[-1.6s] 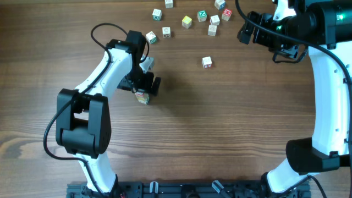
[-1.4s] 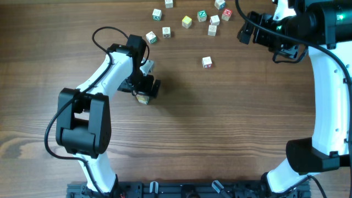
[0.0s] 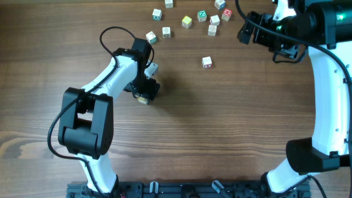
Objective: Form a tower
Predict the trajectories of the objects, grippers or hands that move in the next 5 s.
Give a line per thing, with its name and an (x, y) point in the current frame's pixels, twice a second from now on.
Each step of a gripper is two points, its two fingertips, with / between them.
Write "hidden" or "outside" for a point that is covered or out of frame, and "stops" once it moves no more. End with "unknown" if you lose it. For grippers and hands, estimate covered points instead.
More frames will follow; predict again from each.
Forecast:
robot's left gripper: (135, 91)/(153, 98) (139, 92)/(150, 97) (140, 93)/(149, 96) (140, 93)/(148, 96) (134, 91)/(155, 99) (133, 95)/(149, 101) (136, 96)/(146, 100) (136, 96)/(146, 100) (128, 85)/(152, 94) (73, 81)/(114, 82) (20, 103)/(60, 80)
robot's right gripper: (239, 35)/(271, 45) (239, 35)/(271, 45) (239, 35)/(271, 45) (239, 35)/(271, 45) (239, 35)/(271, 45) (239, 35)/(271, 45) (239, 35)/(271, 45) (239, 35)/(271, 45) (239, 35)/(271, 45) (219, 56)/(232, 60) (228, 86)/(228, 87)

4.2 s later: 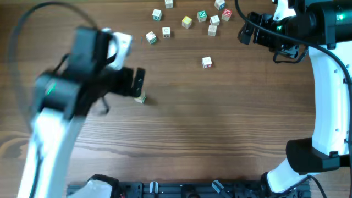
robot's left gripper: (111, 70)/(144, 79) (43, 89)/(83, 72) (22, 110)/(62, 87) (23, 116)/(63, 94) stops
robot's right gripper: (240, 35)/(272, 45) (209, 89)/(209, 89) (202, 91)/(202, 91) (146, 111)/(147, 111) (147, 111)/(147, 111) (142, 111)/(142, 111) (139, 109)/(139, 109) (139, 107)/(139, 107) (139, 108)/(139, 108) (139, 106)/(139, 106) (140, 104)/(140, 104)

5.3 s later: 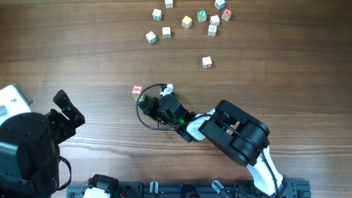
robot's left gripper: (23, 116)/(63, 94) (23, 116)/(63, 94) (19, 116)/(61, 94) (66, 75)/(105, 65) (122, 83)/(149, 82) (127, 99)/(150, 101) (133, 102)/(143, 103) (125, 99)/(150, 103) (126, 85)/(152, 89) (130, 89)/(154, 93) (134, 93)/(149, 96)
robot's right gripper: (140, 104)/(140, 104) (139, 111)/(139, 111) (205, 105)/(205, 105) (225, 103)/(226, 103) (226, 106)/(226, 106) (226, 106)/(226, 106) stops

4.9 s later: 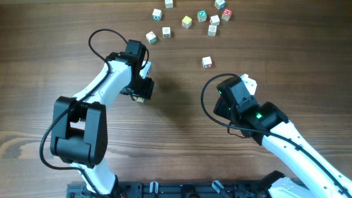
robot's left gripper: (134, 92)/(150, 96) (132, 92)/(151, 96) (131, 91)/(152, 96) (131, 91)/(148, 95) (134, 92)/(145, 94) (136, 93)/(142, 94) (136, 94)/(142, 95) (135, 95)/(143, 96) (129, 97)/(148, 99) (129, 96)/(143, 98) (132, 97)/(141, 98)

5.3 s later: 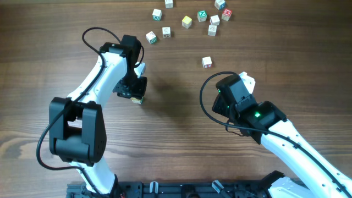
robot's left gripper: (132, 98)/(141, 99) (123, 97)/(149, 100) (87, 102)/(124, 109) (79, 132)/(117, 139) (79, 132)/(117, 139) (79, 132)/(117, 139) (79, 132)/(117, 139) (77, 132)/(113, 135) (95, 105)/(125, 108) (90, 106)/(120, 105) (91, 106)/(120, 105)
robot's right gripper: (222, 100)/(225, 101) (222, 100)/(225, 101) (241, 84)/(275, 88) (281, 128)/(315, 128) (277, 128)/(325, 110) (246, 105)/(278, 94) (244, 106)/(272, 99) stops

